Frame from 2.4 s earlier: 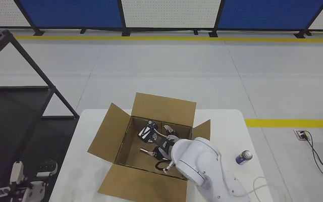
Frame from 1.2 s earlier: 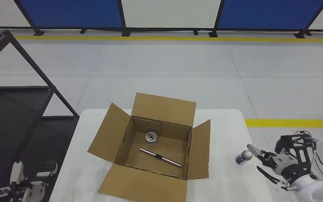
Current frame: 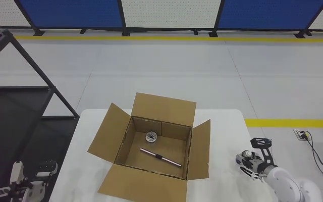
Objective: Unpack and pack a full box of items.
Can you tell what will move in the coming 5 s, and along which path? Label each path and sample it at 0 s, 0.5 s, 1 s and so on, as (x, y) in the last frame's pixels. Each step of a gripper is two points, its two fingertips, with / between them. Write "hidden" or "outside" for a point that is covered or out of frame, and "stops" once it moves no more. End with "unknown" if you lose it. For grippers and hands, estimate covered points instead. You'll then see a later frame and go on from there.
blue spray can: (244, 158) (247, 150) (244, 130) (196, 124) hidden hidden hidden hidden hidden hidden hidden
robot's right gripper: (235, 156)/(252, 156) (242, 150)/(251, 151) (239, 132)/(251, 129) (190, 129)/(202, 120) (160, 136)/(169, 128) (162, 141)/(170, 135) (162, 142)/(170, 135) (158, 143)/(166, 137) (159, 143)/(167, 138) (154, 146)/(172, 134) (149, 148)/(172, 130)

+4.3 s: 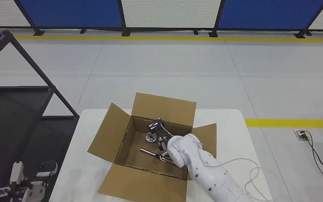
robot's left gripper: (50, 162)/(15, 164) (50, 162)/(15, 164) (50, 162)/(15, 164) (50, 162)/(15, 164) (50, 162)/(15, 164) (59, 163)/(31, 164) (72, 170)/(42, 174) (71, 168)/(39, 167) (73, 163)/(45, 158) (75, 166)/(47, 161) (74, 163)/(47, 157)
robot's right gripper: (158, 144)/(167, 137) (151, 148)/(174, 131) (148, 154)/(169, 128) (160, 160)/(179, 128) (163, 157)/(183, 128) (174, 154)/(194, 122) (209, 139)/(225, 121) (208, 141)/(222, 127) (198, 161)/(208, 148) (168, 159)/(185, 144) (165, 163)/(181, 149)

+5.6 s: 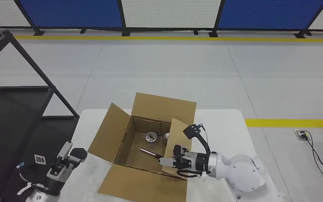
clear packing tape strip: hidden hidden (121, 130) (126, 136) (128, 138) stops
robot's left gripper: (82, 150)/(68, 142) (93, 148)/(80, 142) (112, 150)/(106, 142) (124, 153)/(127, 144) (130, 156)/(136, 145) (130, 158)/(137, 146) (129, 156)/(136, 144) (127, 153)/(130, 138) (130, 155)/(135, 137) (131, 156)/(138, 137) (126, 151)/(127, 134)
robot's right gripper: (159, 161)/(175, 150) (159, 162)/(175, 151) (155, 156)/(174, 148) (152, 159)/(172, 150) (147, 159)/(166, 150) (145, 161)/(165, 153) (145, 162)/(164, 153) (147, 159)/(166, 151) (156, 161)/(169, 147) (162, 167)/(172, 151) (159, 165)/(170, 151)

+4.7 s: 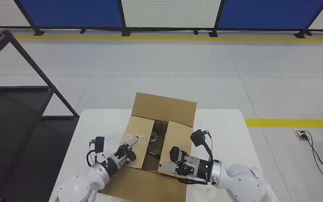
robot's left gripper: (131, 155)/(137, 137) (114, 150)/(109, 134) (83, 165)/(74, 156) (91, 168)/(82, 157) (107, 157)/(100, 144) (114, 159)/(111, 146) (113, 159)/(107, 147) (84, 153)/(60, 139) (94, 157)/(75, 140) (111, 158)/(100, 138) (119, 156)/(110, 136)
robot's right gripper: (160, 166)/(171, 152) (159, 164)/(170, 150) (159, 161)/(171, 148) (159, 161)/(172, 148) (159, 161)/(172, 148) (159, 161)/(172, 148) (159, 166)/(171, 151) (144, 152)/(158, 149) (137, 159)/(150, 155) (124, 163)/(139, 160) (123, 162)/(138, 160)

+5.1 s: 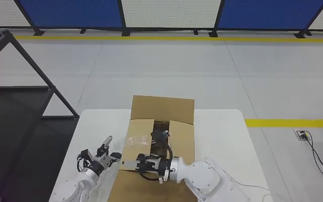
clear packing tape strip: (132, 141) (131, 141) (129, 142) (127, 143) (125, 143) (119, 143) (114, 143) (111, 143) (109, 143) (104, 143) (100, 144)
robot's left gripper: (119, 155)/(110, 136) (117, 148)/(111, 137) (112, 144)/(109, 139) (107, 141)/(106, 140) (102, 139)/(102, 139) (93, 139)/(92, 139) (84, 140)/(83, 140) (82, 140)/(81, 140) (78, 140)/(78, 140) (71, 141)/(71, 141) (65, 142)/(64, 142)
robot's right gripper: (123, 162)/(138, 160) (123, 161)/(137, 160) (124, 158)/(139, 158) (124, 158)/(140, 160) (123, 159)/(140, 161) (123, 158)/(140, 160) (122, 157)/(139, 160) (121, 155)/(138, 158) stops

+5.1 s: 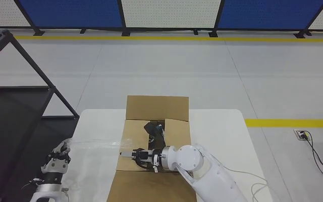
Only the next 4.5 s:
clear packing tape strip: (99, 144) (95, 144) (91, 145) (87, 146) (85, 147) (87, 150) (91, 154) (95, 157) (97, 159) (98, 160)
robot's left gripper: (64, 142)/(63, 142) (58, 144)/(57, 144) (51, 146)/(51, 146) (46, 147)/(46, 147) (60, 149)/(38, 147) (69, 154)/(32, 151) (75, 162)/(44, 154) (81, 170)/(56, 157) (85, 177)/(62, 162) (94, 179)/(71, 166)

